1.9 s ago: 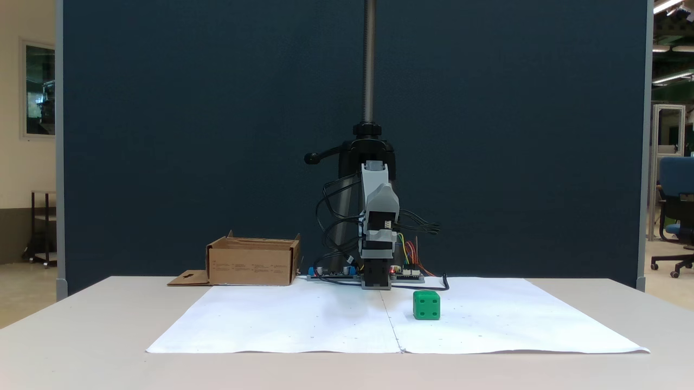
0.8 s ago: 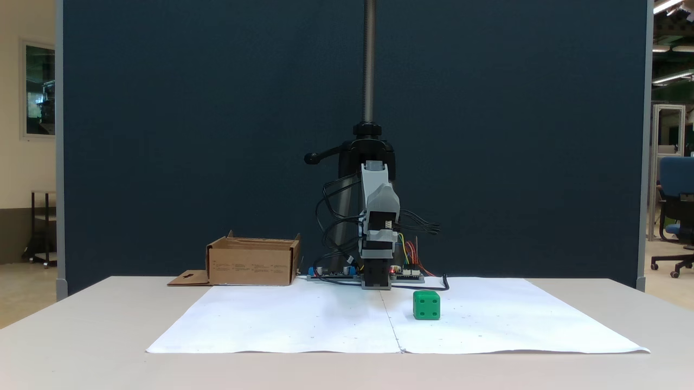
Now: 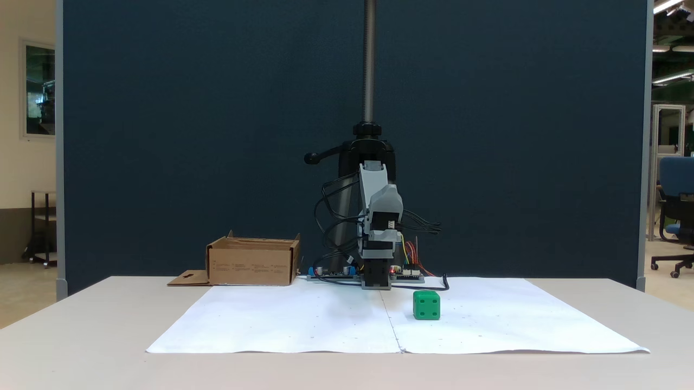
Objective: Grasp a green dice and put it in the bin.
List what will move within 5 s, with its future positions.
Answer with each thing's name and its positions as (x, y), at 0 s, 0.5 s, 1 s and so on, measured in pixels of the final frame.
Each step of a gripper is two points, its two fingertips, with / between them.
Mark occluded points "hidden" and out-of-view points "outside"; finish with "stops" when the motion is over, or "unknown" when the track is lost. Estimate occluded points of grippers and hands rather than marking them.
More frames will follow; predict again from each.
gripper: (393, 184)/(394, 217) (401, 204)/(400, 237) (425, 213)/(422, 236) (421, 273)/(420, 269) (429, 282)/(428, 275) (432, 292)/(433, 283) (431, 304)/(433, 293) (431, 312)/(432, 299) (434, 319)/(435, 305) (434, 321)/(435, 308) (437, 325)/(434, 310)

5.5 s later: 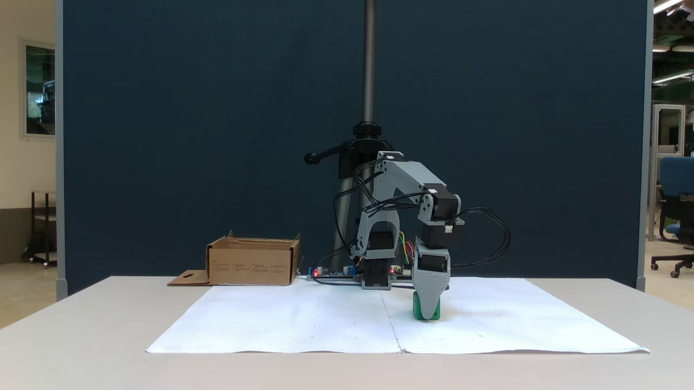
green dice: (426, 305) (426, 305) (426, 305) (420, 304) (337, 258) (259, 224) (242, 218) (247, 233) hidden hidden hidden
gripper: (436, 328)/(434, 312) (437, 329)/(434, 314) (435, 329)/(433, 316) (425, 326)/(425, 319) (346, 277)/(358, 279) (229, 223)/(246, 231) (217, 216)/(231, 224) (227, 235)/(240, 240) (223, 241)/(245, 248) (207, 227)/(231, 238) (173, 164)/(195, 190)

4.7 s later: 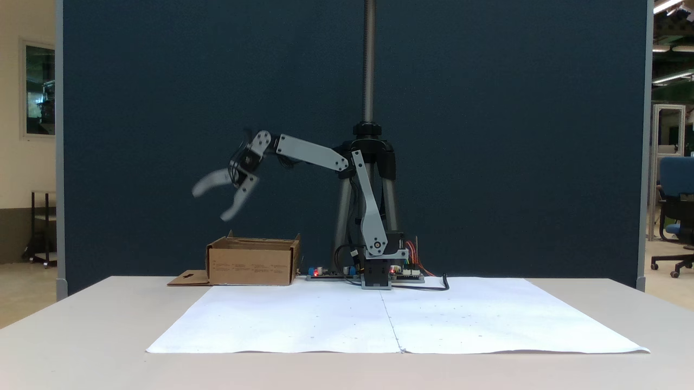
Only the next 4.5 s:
gripper: (185, 187)/(206, 206) (184, 157)/(207, 187) (283, 149)/(303, 185) (373, 184)/(382, 219) (389, 211)/(391, 246) (387, 251)/(389, 283) (385, 215)/(387, 252) (384, 185)/(387, 221) stops

